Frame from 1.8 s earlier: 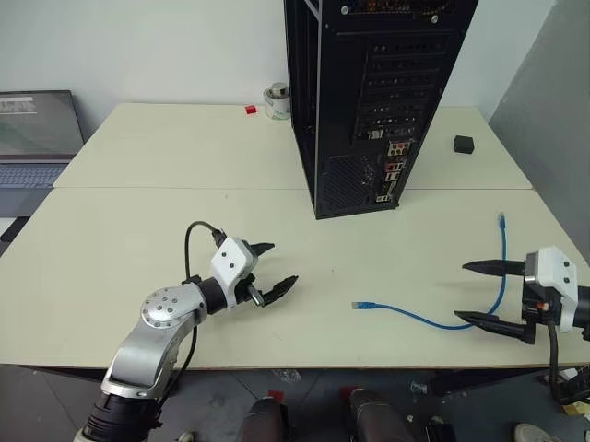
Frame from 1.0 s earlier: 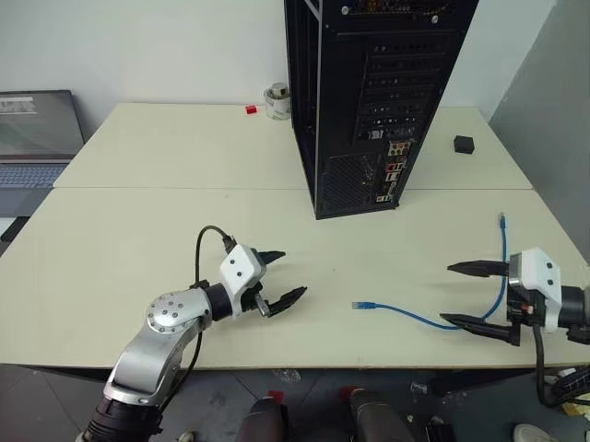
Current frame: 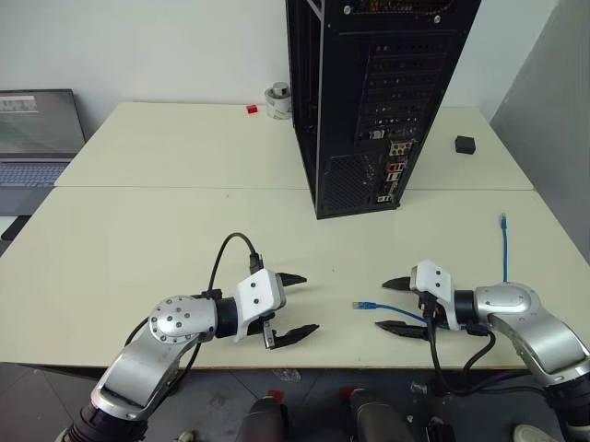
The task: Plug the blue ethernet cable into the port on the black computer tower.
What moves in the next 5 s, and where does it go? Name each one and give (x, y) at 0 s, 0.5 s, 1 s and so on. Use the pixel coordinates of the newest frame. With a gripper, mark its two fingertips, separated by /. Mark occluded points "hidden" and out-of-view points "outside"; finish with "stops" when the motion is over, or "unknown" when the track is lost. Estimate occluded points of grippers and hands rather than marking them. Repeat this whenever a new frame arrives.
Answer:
blue ethernet cable: (468, 325) (468, 324) (452, 314) (442, 311) (438, 310) (437, 309) (437, 310) (435, 308) (432, 304) stops
left gripper: (307, 280)/(320, 325) (310, 281)/(323, 327) (317, 270)/(327, 314) (328, 273)/(333, 307) (333, 282)/(334, 297) (333, 285)/(334, 293) (336, 281)/(334, 291) (336, 275)/(333, 287) (334, 268)/(330, 281) stops
right gripper: (382, 285)/(374, 323) (379, 298)/(378, 307) (366, 288)/(365, 294) (358, 286)/(357, 291) (353, 286)/(352, 291) (350, 285)/(350, 290) (357, 264)/(352, 290) (354, 258)/(347, 290) (344, 262)/(336, 291) (341, 262)/(332, 290) (340, 258)/(331, 285)

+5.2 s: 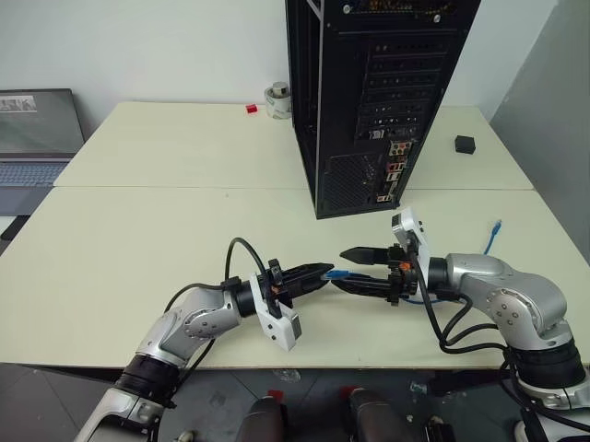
blue ethernet cable: (431, 301) (429, 305) (426, 312) (425, 316) (432, 297) (435, 275) (436, 272) (437, 269) (435, 268) stops
left gripper: (334, 265)/(329, 279) (334, 267)/(330, 280) (336, 268)/(331, 282) (329, 257)/(330, 280) (317, 222)/(336, 258) (323, 203)/(357, 229) stops
right gripper: (339, 255)/(331, 281) (340, 263)/(334, 279) (341, 270)/(338, 280) (341, 272)/(339, 278) (370, 225)/(368, 229) (394, 188)/(391, 192) (396, 180)/(394, 184) (394, 174)/(391, 178) (393, 172)/(390, 176) stops

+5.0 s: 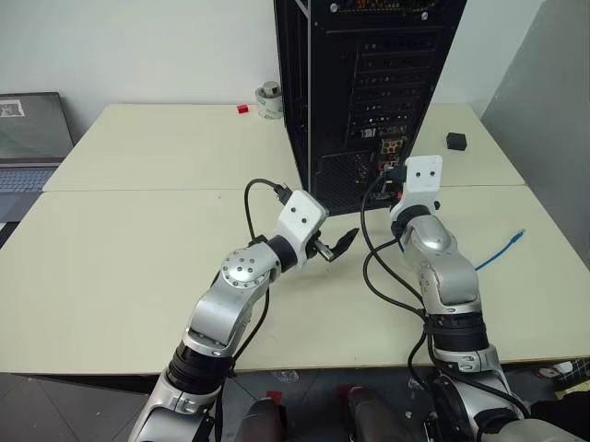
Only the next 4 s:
left gripper: (327, 203)/(359, 228) (324, 203)/(356, 229) (323, 203)/(355, 229) (322, 203)/(354, 229) (322, 203)/(353, 229) (322, 203)/(353, 229) (322, 203)/(353, 229) (319, 205)/(350, 232) (307, 199)/(336, 227)
right gripper: (389, 171)/(386, 175) (389, 169)/(386, 173) (391, 172)/(388, 176) (390, 172)/(387, 175) (389, 171)/(386, 175) (388, 170)/(385, 174) (385, 168)/(383, 173) (388, 165)/(383, 176) (405, 173)/(394, 196)

